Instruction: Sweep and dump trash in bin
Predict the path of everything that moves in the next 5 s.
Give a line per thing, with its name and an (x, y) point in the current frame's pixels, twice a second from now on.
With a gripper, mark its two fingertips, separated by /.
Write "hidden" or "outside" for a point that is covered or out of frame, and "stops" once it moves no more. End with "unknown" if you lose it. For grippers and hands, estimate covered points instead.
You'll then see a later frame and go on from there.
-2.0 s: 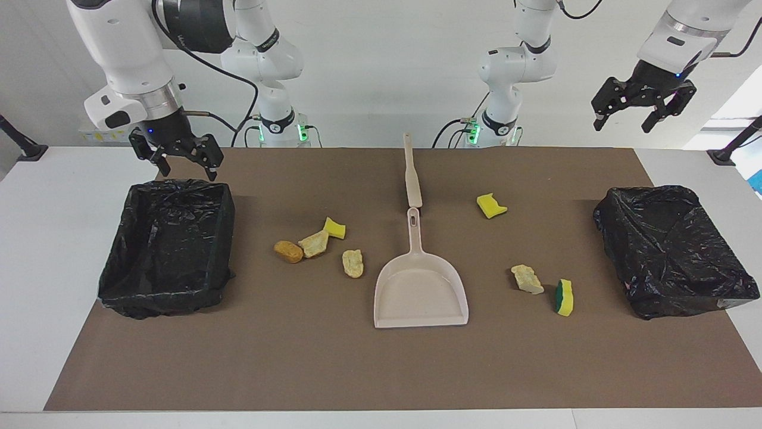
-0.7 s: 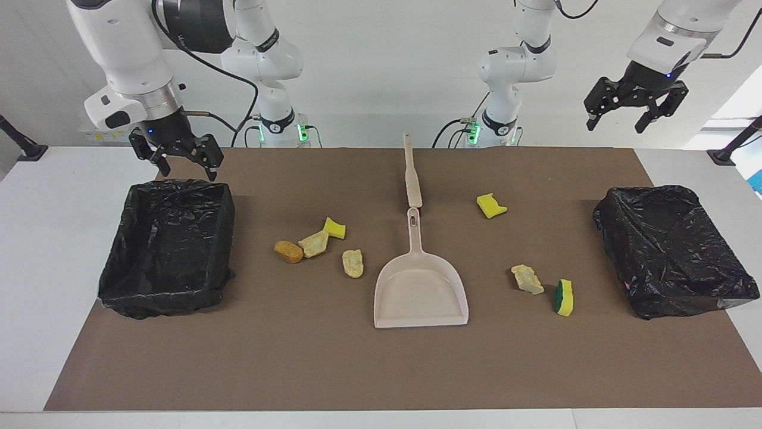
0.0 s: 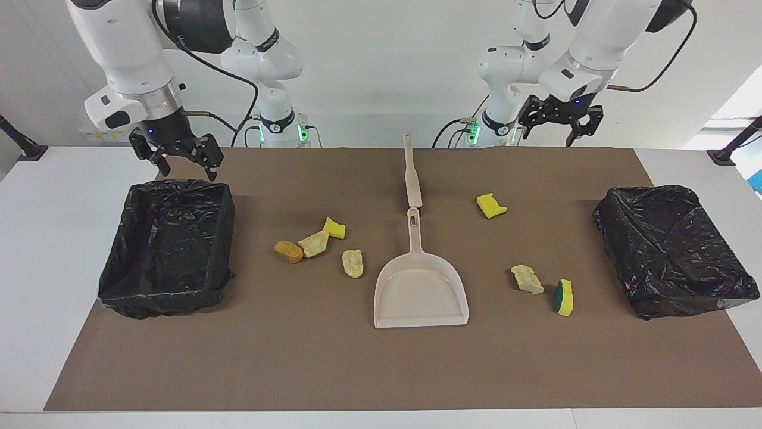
beige hand brush: (412, 174) (412, 174) (412, 174) (412, 174) (412, 174) (412, 174) (412, 174) (416, 177) (443, 177) (473, 172) (475, 167)
robot's left gripper: (528, 137)/(568, 143) (488, 148)/(524, 154) (463, 147)/(497, 150) (432, 147)/(464, 149) (400, 151)/(428, 152) (397, 156)/(424, 157) (401, 158)/(418, 158) (412, 158)/(419, 158) (442, 151)/(450, 148) (453, 156)/(459, 151) (448, 155)/(453, 149)
robot's right gripper: (169, 174)/(212, 178) (169, 174)/(212, 178) (169, 174)/(212, 178) (169, 174)/(212, 178) (169, 174)/(212, 178) (169, 174)/(212, 178) (169, 174)/(212, 178) (169, 174)/(212, 178) (180, 176)/(224, 178) (277, 208)/(316, 206) (355, 224)/(392, 222)

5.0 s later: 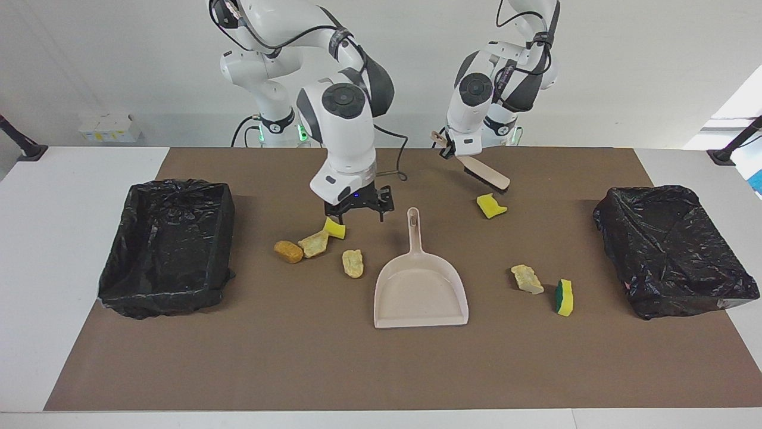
beige hand brush: (475, 167) (472, 164) (503, 200) (526, 218) (550, 232) (567, 244) (574, 254) (591, 271) (600, 294) (576, 282) (545, 253)
beige dustpan: (419, 282) (419, 282) (419, 282) (419, 282) (422, 284) (419, 284) (399, 276) (392, 269) (403, 265) (393, 245) (394, 241)
notched yellow sponge piece: (491, 206) (491, 206) (497, 226) (504, 236) stops
yellow and green sponge piece: (563, 297) (563, 297) (563, 297) (563, 297) (563, 297) (562, 297) (558, 299) (558, 299) (558, 298) (549, 287) (518, 256)
pale bread scrap: (526, 279) (526, 279) (526, 279) (526, 279) (526, 279) (526, 279) (526, 279) (526, 279) (526, 279) (522, 276) (492, 258)
robot's left gripper: (448, 155)/(453, 149) (452, 171)/(454, 164) (475, 196)/(476, 189) (508, 216)/(510, 209) (530, 217)/(536, 213) (550, 218)/(558, 217) (569, 227)/(578, 229) (594, 243)/(604, 246) (611, 272)/(622, 277) (596, 259)/(604, 265) (560, 225)/(567, 231)
robot's right gripper: (357, 225)/(393, 222) (389, 237)/(423, 232) (399, 235)/(426, 231) (403, 234)/(425, 231) (403, 238)/(414, 236) (369, 242)/(379, 237) (343, 245)/(350, 237) (339, 249)/(342, 239) (356, 258)/(356, 248) (345, 243)/(344, 232) (347, 242)/(346, 232)

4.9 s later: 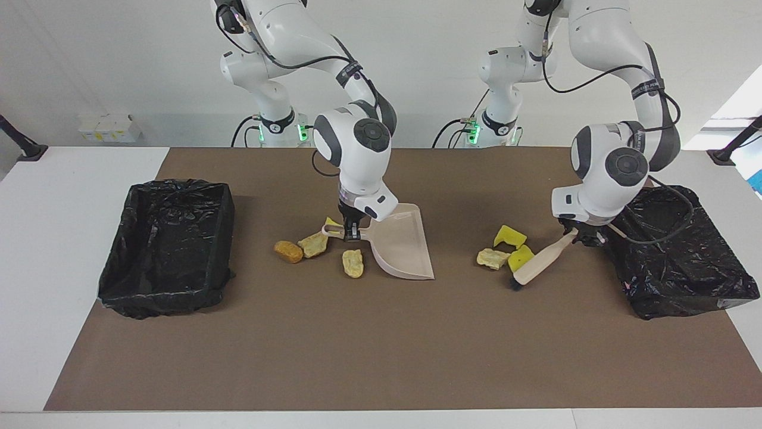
beige hand brush: (548, 255) (524, 235) (522, 223) (527, 219) (511, 228) (489, 220) (448, 204) (468, 188) (494, 187) (484, 195) (446, 203)
notched yellow sponge piece: (510, 237) (492, 222) (488, 221) (488, 220) (486, 220) (478, 218) (464, 212) (461, 211) (461, 211) (455, 213) (437, 219)
yellow and green sponge piece: (520, 259) (503, 240) (500, 241) (503, 243) (498, 244) (470, 242) (417, 238) (403, 237) stops
pale bread scrap: (493, 259) (486, 253) (483, 255) (484, 256) (480, 258) (470, 259) (453, 259) stops
robot's left gripper: (564, 230)/(572, 237) (534, 206)/(542, 210) (525, 190)/(535, 190) (507, 197)/(515, 194) (476, 209)/(484, 207) (434, 195)/(443, 196) (427, 177)/(435, 177) (458, 157)/(467, 156) (476, 164)/(484, 161) (438, 183)/(445, 180) (415, 186)/(423, 184)

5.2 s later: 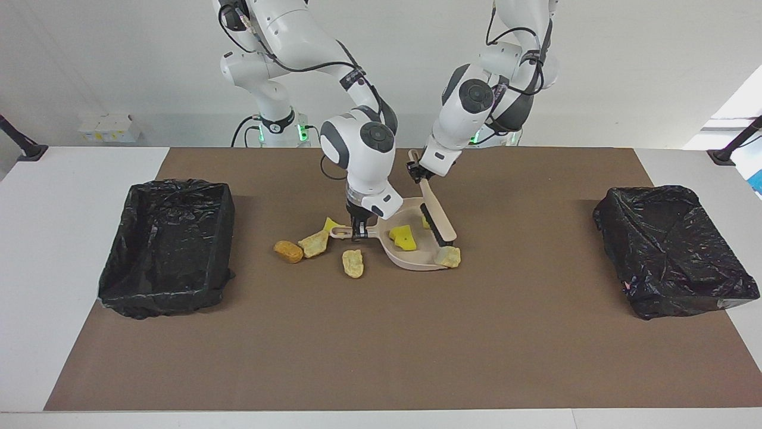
beige hand brush: (433, 205) (452, 213) (470, 221) (480, 226) (468, 222) (440, 211) (443, 193) (450, 179) (446, 174) (425, 166) (422, 161)
beige dustpan: (402, 234) (402, 234) (401, 234) (398, 234) (395, 234) (393, 236) (381, 240) (352, 244) (313, 246) (208, 242) (131, 220)
notched yellow sponge piece: (431, 220) (427, 226) (423, 232) (420, 234) (417, 233) (413, 230) (403, 234) (375, 238) (337, 242) (236, 237) (159, 218)
yellow and green sponge piece: (402, 237) (401, 237) (400, 236) (397, 236) (395, 236) (390, 235) (377, 239) (348, 245) (309, 249) (206, 243) (128, 217)
pale bread scrap: (448, 256) (448, 255) (448, 254) (444, 255) (436, 255) (414, 252) (401, 258) (373, 264) (332, 270) (225, 268) (146, 247)
robot's left gripper: (416, 182)/(424, 180) (426, 184)/(434, 182) (454, 194)/(462, 193) (472, 199)/(480, 200) (444, 189)/(452, 192) (433, 181)/(442, 183) (433, 164)/(442, 163) (440, 150)/(448, 150) (431, 149)/(439, 149) (414, 146)/(422, 146) (411, 144)/(419, 143)
robot's right gripper: (355, 241)/(354, 231) (353, 240)/(352, 231) (353, 240)/(352, 230) (349, 233)/(348, 224) (347, 230)/(348, 221) (343, 232)/(344, 223) (333, 237)/(334, 228) (290, 245)/(291, 235) (220, 253)/(223, 242) (127, 235)/(133, 224) (52, 201)/(59, 190)

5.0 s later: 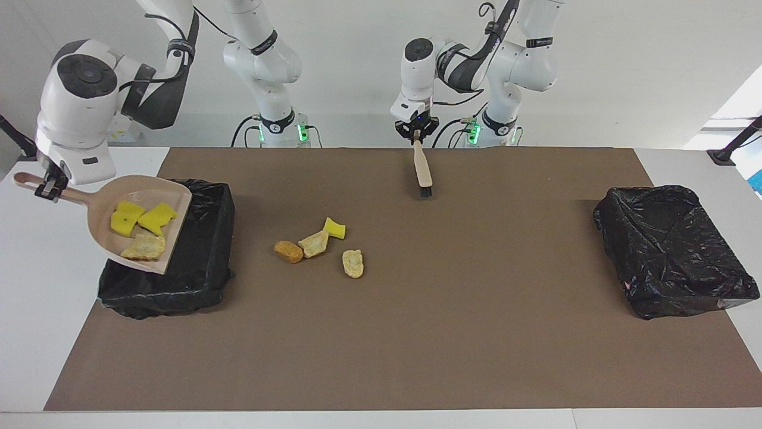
beige dustpan: (130, 219) (124, 214) (115, 209) (153, 210) (207, 222) (261, 234) (320, 242) (384, 266) (408, 282) (418, 291) (418, 291)
notched yellow sponge piece: (157, 218) (162, 222) (177, 230) (179, 231) hidden (179, 231) stops
yellow and green sponge piece: (126, 217) (137, 218) (158, 230) hidden hidden (162, 230) stops
pale bread scrap: (144, 247) (160, 249) (194, 258) (200, 255) hidden (200, 255) stops
robot's left gripper: (411, 144)/(419, 143) (409, 142)/(416, 141) (409, 142)/(417, 142) (410, 155)/(434, 153) (449, 163)/(481, 162) (479, 162)/(515, 161) (493, 164)/(529, 162) (529, 158)/(567, 157) (551, 159)/(593, 161) stops
robot's right gripper: (52, 200)/(59, 189) (57, 184)/(63, 173) (43, 177)/(49, 166) (75, 179)/(82, 169) (143, 194)/(153, 186) (230, 182)/(243, 179) (303, 191)/(316, 189) (372, 214)/(384, 213) (411, 240)/(422, 241) (403, 236)/(436, 238) (372, 230)/(409, 229)

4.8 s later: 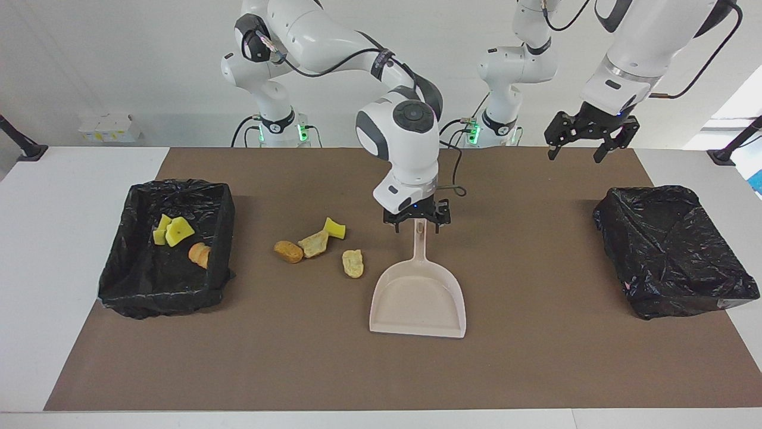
robot's left gripper: (554, 157)/(596, 159) (558, 156)/(600, 158) (560, 157)/(602, 158) (560, 157)/(602, 158) (560, 157)/(602, 158) (557, 155)/(599, 157) (516, 178)/(558, 183) (460, 212)/(499, 215) (409, 238)/(443, 241) (406, 240)/(439, 243) (408, 245)/(434, 247)
robot's right gripper: (398, 231)/(434, 231) (322, 239)/(362, 233) (241, 244)/(285, 237) (168, 213)/(216, 212) (169, 184)/(214, 185) (165, 173)/(208, 174) (169, 172)/(212, 173) (169, 172)/(212, 173) (163, 171)/(206, 173) (166, 171)/(210, 173) (177, 173)/(216, 174)

